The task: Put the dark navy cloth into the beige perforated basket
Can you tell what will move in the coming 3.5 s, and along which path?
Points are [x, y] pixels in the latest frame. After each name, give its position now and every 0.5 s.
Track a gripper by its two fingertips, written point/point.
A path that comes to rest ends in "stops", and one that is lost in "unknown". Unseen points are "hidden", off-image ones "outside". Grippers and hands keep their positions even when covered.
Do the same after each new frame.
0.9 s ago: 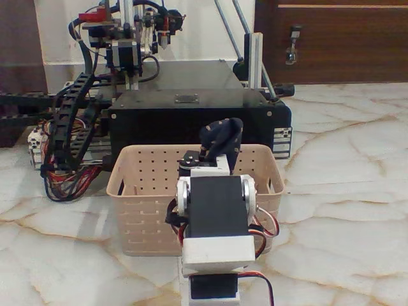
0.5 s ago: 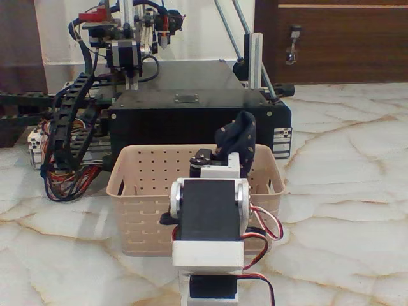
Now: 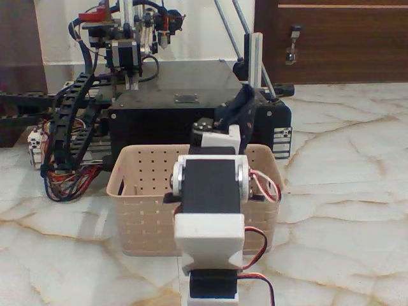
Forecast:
dark navy cloth: [238, 118] [237, 92] [224, 134] [211, 176] [206, 193] hidden hidden hidden
robot gripper: [235, 122]/[228, 120] [231, 93]/[225, 89] [227, 123]/[215, 118] [222, 153]/[205, 148] [224, 151]/[206, 147] [227, 144]/[211, 142] [228, 149]/[216, 148] [230, 153]/[221, 154]

